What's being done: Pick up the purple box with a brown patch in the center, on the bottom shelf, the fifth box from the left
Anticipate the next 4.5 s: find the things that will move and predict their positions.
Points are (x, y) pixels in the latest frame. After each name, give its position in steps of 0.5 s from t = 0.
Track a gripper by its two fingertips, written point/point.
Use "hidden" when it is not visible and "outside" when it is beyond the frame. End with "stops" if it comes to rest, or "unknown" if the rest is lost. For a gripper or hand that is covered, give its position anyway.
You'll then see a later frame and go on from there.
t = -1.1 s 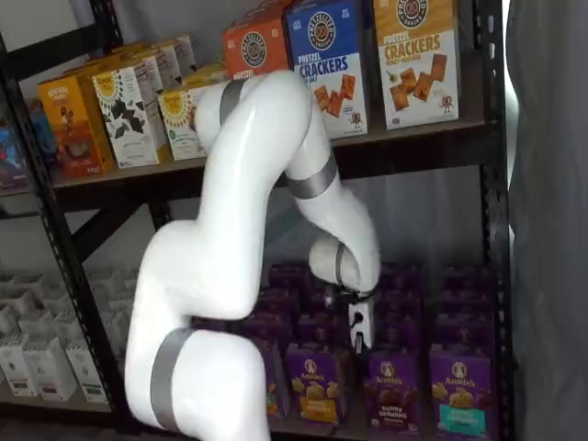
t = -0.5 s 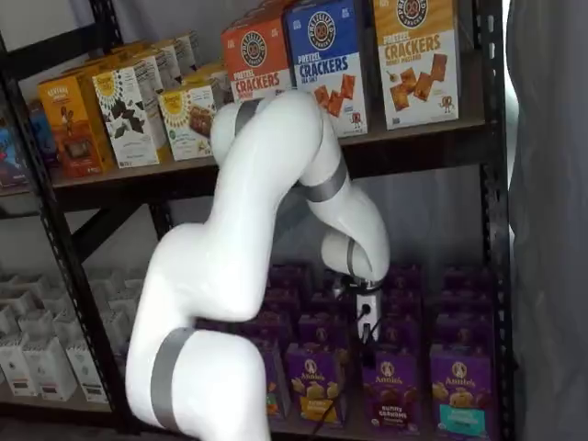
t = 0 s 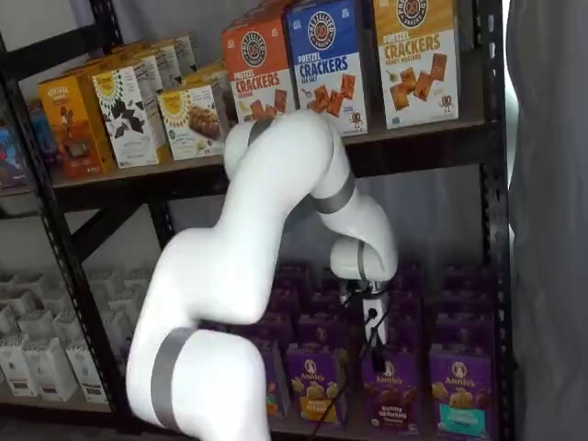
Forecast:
purple Bunny Grahams box with brown patch: (391, 390) (391, 390) (391, 390) (391, 390) (391, 390) (391, 390) (391, 390) (385, 396) (373, 404) (360, 409)
gripper: (379, 367)/(383, 339) (383, 378)/(386, 349) (383, 380)/(386, 355) (382, 379)/(384, 358) (382, 378)/(384, 359) (382, 375)/(384, 360) (382, 374)/(383, 364) (378, 377)/(379, 367) (366, 385)/(367, 374) (351, 384)/(353, 373)

